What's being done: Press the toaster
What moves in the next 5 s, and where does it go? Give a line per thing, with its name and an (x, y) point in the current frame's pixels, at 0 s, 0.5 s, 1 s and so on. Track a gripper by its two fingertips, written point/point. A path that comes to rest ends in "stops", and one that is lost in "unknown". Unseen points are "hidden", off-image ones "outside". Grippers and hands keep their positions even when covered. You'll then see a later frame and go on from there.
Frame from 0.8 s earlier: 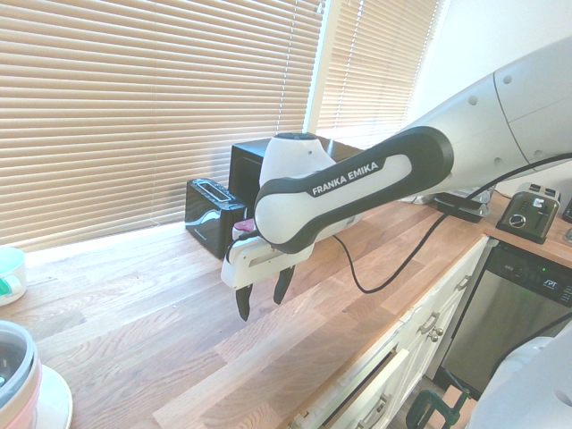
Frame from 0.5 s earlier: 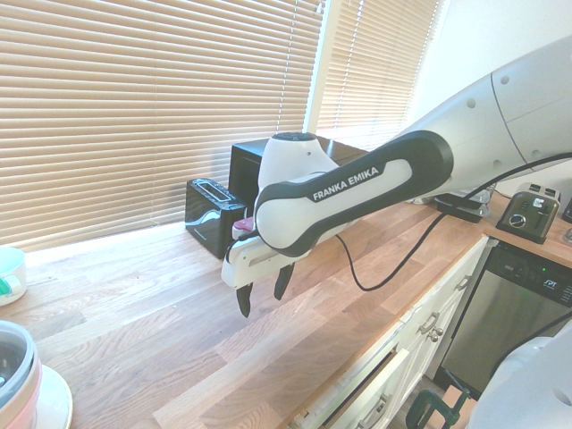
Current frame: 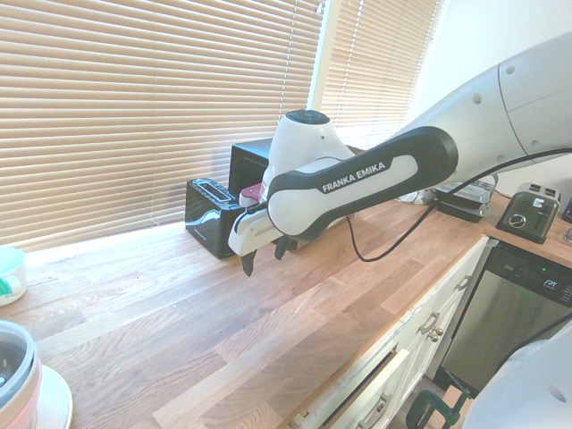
black two-finger robot gripper: (248, 276)/(278, 259) (240, 246)/(268, 234) (235, 225)/(264, 216) (230, 209)/(260, 203) (225, 209)/(254, 202) (225, 206)/(250, 201) (235, 204)/(239, 203) (234, 202)/(237, 202) (235, 203)/(237, 202) (238, 209)/(240, 208) (238, 218)/(240, 217)

